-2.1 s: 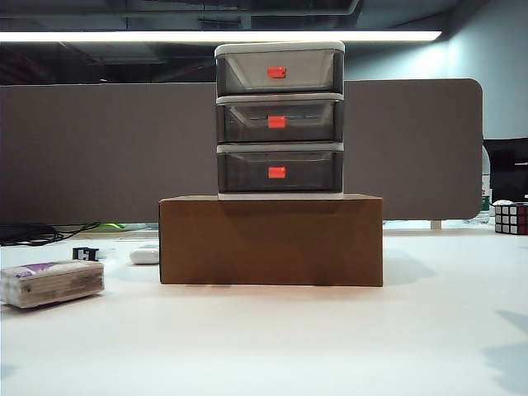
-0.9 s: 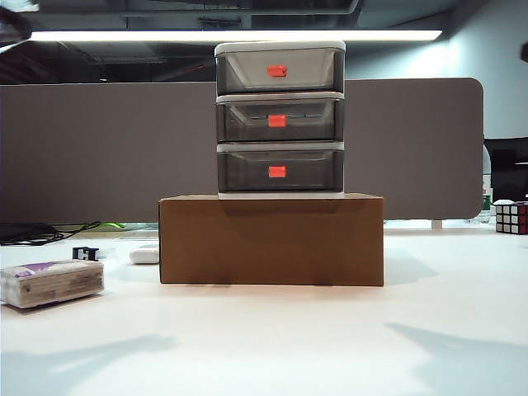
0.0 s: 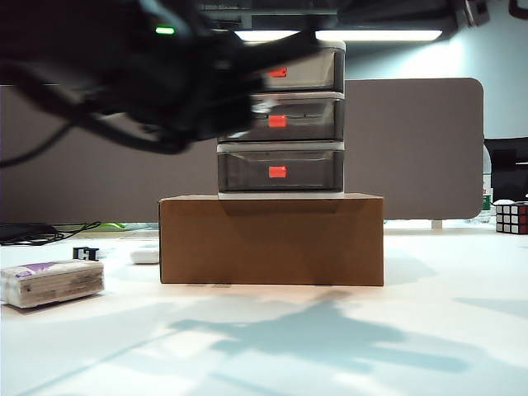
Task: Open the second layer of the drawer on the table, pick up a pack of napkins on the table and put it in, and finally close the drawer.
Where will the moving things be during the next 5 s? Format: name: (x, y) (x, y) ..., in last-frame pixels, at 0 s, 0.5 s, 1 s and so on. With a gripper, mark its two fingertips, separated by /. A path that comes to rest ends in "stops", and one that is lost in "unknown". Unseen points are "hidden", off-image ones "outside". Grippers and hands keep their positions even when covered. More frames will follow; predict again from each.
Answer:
robot's left gripper: (251, 119)/(253, 119) (272, 119)/(274, 119) (254, 121)/(289, 112) (254, 125)/(289, 117) (258, 125)/(292, 117) (260, 124)/(293, 116) (270, 123)/(301, 115) (268, 122)/(289, 118) stops
robot's right gripper: (342, 18)/(342, 18) (326, 27)/(326, 27) (320, 57)/(320, 57) (319, 58)/(319, 58) (319, 58)/(319, 58) (319, 58)/(319, 58) (319, 57)/(319, 57) (327, 62)/(327, 62) (317, 57)/(317, 57) stops

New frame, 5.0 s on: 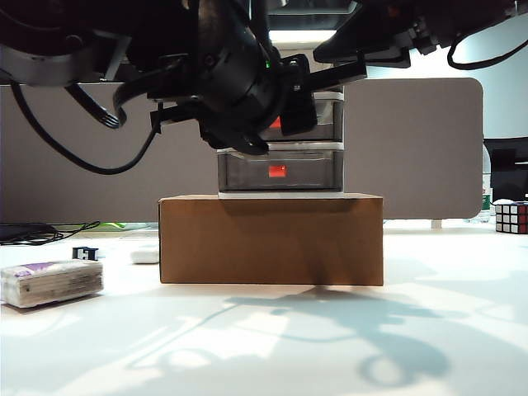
pack of napkins: (52, 284) (52, 284) (52, 284) (52, 284) (52, 284) (52, 284) (52, 284) (52, 284) (55, 274) (102, 184) (233, 15)
second translucent drawer with red handle: (280, 120) (284, 120) (291, 119) (302, 116) (311, 113) stops
three-tier plastic drawer cabinet: (280, 120) (284, 120) (290, 120) (296, 120) (300, 120) stops
robot's left gripper: (269, 124)/(290, 119) (281, 121)/(282, 121) (293, 119)/(296, 118) (316, 119)/(320, 118) (335, 124)/(337, 124) (215, 52)/(217, 52) (61, 178)/(79, 168) (41, 252)/(81, 256) (53, 287)/(87, 298) (94, 206)/(105, 209) (253, 19)/(268, 23)
robot's right gripper: (317, 58)/(317, 58) (316, 59)/(316, 59) (314, 68)/(314, 68) (314, 70)/(314, 70) (315, 69)/(315, 69) (324, 22)/(324, 22) outside (355, 6)/(355, 6) (356, 9)/(356, 9) (358, 1)/(358, 1) outside

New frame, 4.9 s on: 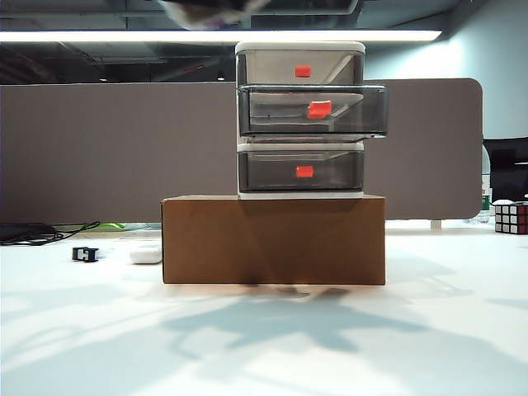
pack of napkins: (214, 3) (286, 49) (297, 71) (293, 93) (294, 107) (291, 116) (287, 121) (284, 126) (279, 128) stops
second translucent drawer with red handle: (311, 113) (311, 113) (311, 113) (311, 113) (311, 113) (309, 115) (305, 117) (298, 121) (293, 123) stops
robot's left gripper: outside (309, 52)/(323, 59) (302, 52)/(328, 63) (300, 53)/(333, 67) (274, 3)/(294, 4) (290, 81)/(291, 81) (291, 127)/(292, 127) (264, 113)/(265, 113) (252, 112)/(253, 112) outside outside
robot's right gripper: outside outside outside outside outside outside (306, 55)/(306, 55) (309, 57)/(309, 57) (307, 39)/(307, 39) outside outside

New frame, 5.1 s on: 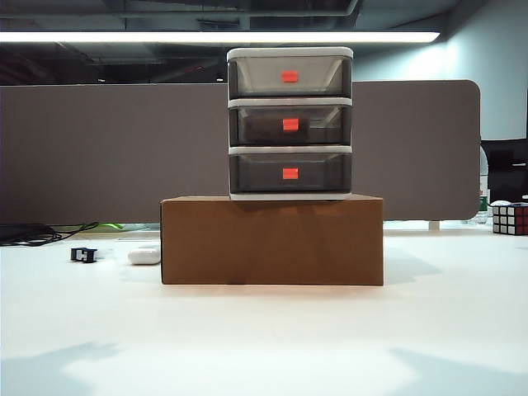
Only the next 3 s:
robot's left gripper: outside (3, 83)/(5, 82) outside outside outside outside outside

